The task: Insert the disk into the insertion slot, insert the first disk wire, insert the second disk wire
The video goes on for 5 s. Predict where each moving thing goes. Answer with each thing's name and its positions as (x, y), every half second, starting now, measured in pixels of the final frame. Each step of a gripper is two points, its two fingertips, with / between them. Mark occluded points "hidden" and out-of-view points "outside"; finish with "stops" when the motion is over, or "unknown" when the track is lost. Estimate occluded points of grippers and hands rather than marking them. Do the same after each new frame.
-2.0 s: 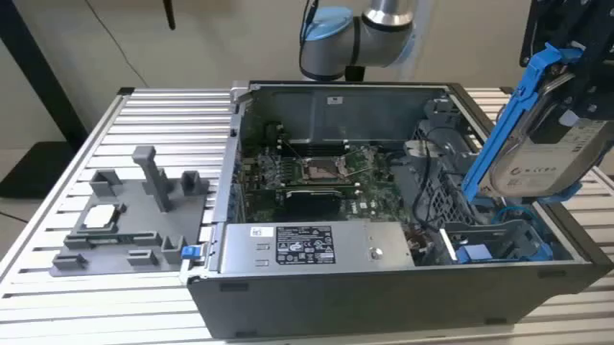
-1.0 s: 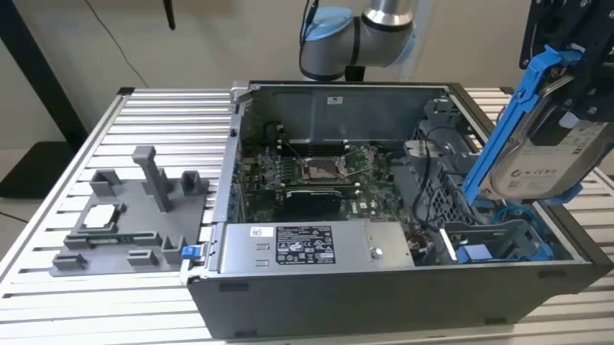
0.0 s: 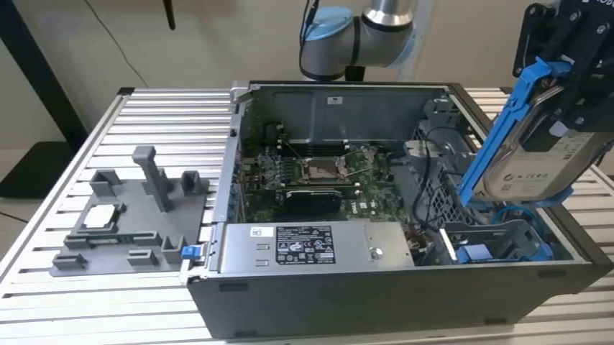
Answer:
hard drive in blue caddy: (549, 137) (545, 138) (542, 144) (541, 148) (538, 152) (536, 159) (534, 164) (530, 171) (526, 176) (523, 181) (521, 186)
gripper: (527, 141)/(527, 141) (520, 142)/(520, 142) (519, 147)/(519, 147) (519, 151)/(519, 151) (518, 156)/(518, 156) (519, 161)/(519, 161) (518, 168)/(518, 168) (517, 174)/(517, 174) (515, 180)/(515, 180) (512, 185)/(512, 185) (510, 188)/(510, 188)

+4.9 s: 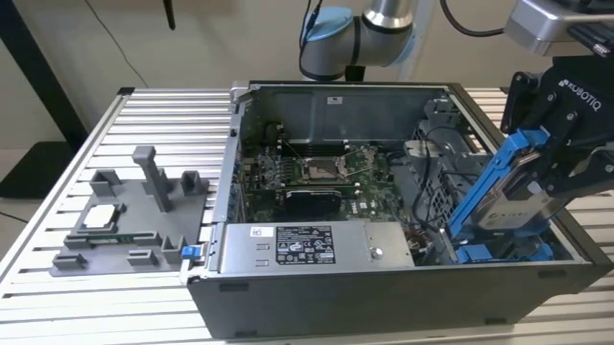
hard drive in blue caddy: (521, 185) (519, 188) (517, 191) (515, 195) (512, 198) (509, 203) (507, 205) (506, 208) (503, 215) stops
gripper: (510, 188)/(510, 188) (508, 190)/(508, 190) (507, 193)/(507, 193) (505, 196)/(505, 196) (501, 201)/(501, 201) (497, 206)/(497, 206) (495, 209)/(495, 209) (495, 209)/(495, 209) (483, 173)/(522, 237) stops

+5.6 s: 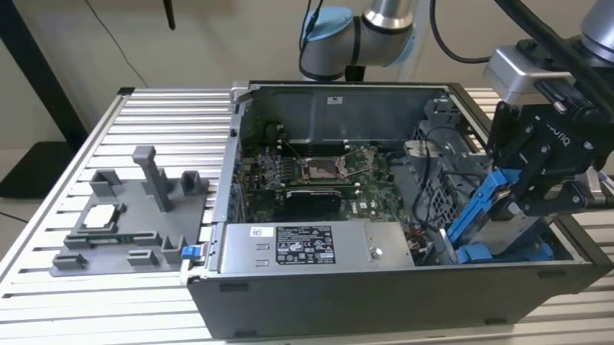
hard drive in blue caddy: (504, 214) (504, 214) (503, 213) (501, 212) (500, 212) (499, 212) (498, 213) (498, 214) (498, 214) (495, 221) (489, 235)
gripper: (495, 207)/(495, 207) (494, 206)/(494, 206) (493, 205)/(493, 205) (488, 203)/(488, 203) (482, 202)/(482, 202) (480, 204)/(480, 204) (480, 205)/(480, 205) (481, 206)/(481, 206) (481, 206)/(481, 206) (481, 204)/(481, 204) (472, 167)/(506, 230)

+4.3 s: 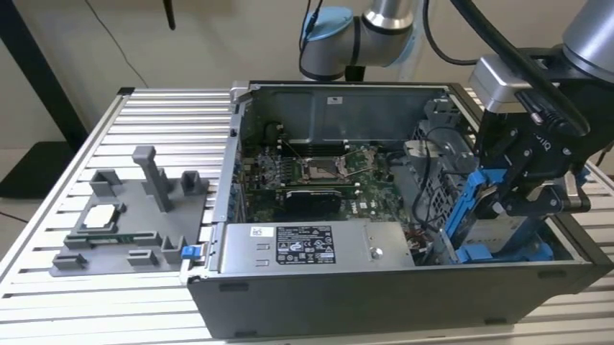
hard drive in blue caddy: (498, 215) (491, 229) (485, 244) (481, 253) stops
gripper: (481, 205)/(481, 205) (472, 167)/(506, 230) (472, 167)/(506, 230) (472, 166)/(507, 230) (474, 159)/(509, 222) (477, 153)/(510, 216) (482, 148)/(516, 209) (479, 140)/(512, 199) (475, 139)/(507, 195) (476, 144)/(511, 199) (477, 146)/(512, 201)

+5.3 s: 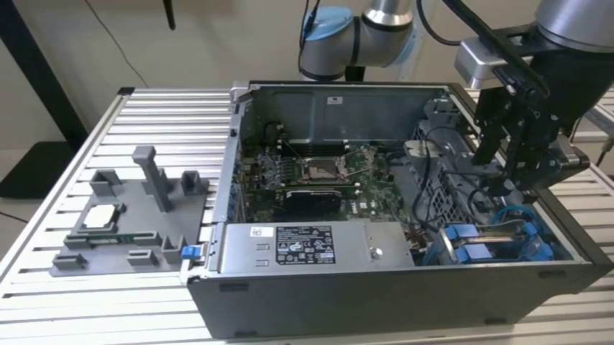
gripper: (477, 146)/(512, 201) (477, 146)/(513, 201) (478, 147)/(514, 202) (478, 149)/(515, 203) (478, 149)/(515, 203) (478, 149)/(515, 203) (478, 149)/(514, 203) (477, 150)/(513, 204) (489, 180)/(491, 183) stops

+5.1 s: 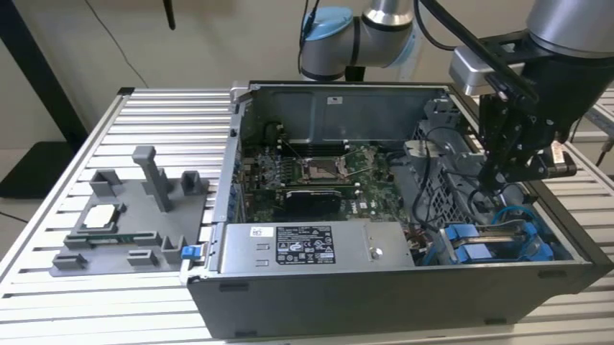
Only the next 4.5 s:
black disk cable with connector: (473, 178) (475, 179) (476, 180) (478, 181) (479, 182) (480, 183) (482, 184) (483, 185) stops
gripper: (490, 183)/(490, 183) (493, 184)/(493, 184) (496, 187)/(496, 187) (500, 191)/(500, 191) (503, 194)/(503, 194) (505, 196)/(505, 196) (506, 198)/(506, 198) (507, 200)/(507, 200) stops

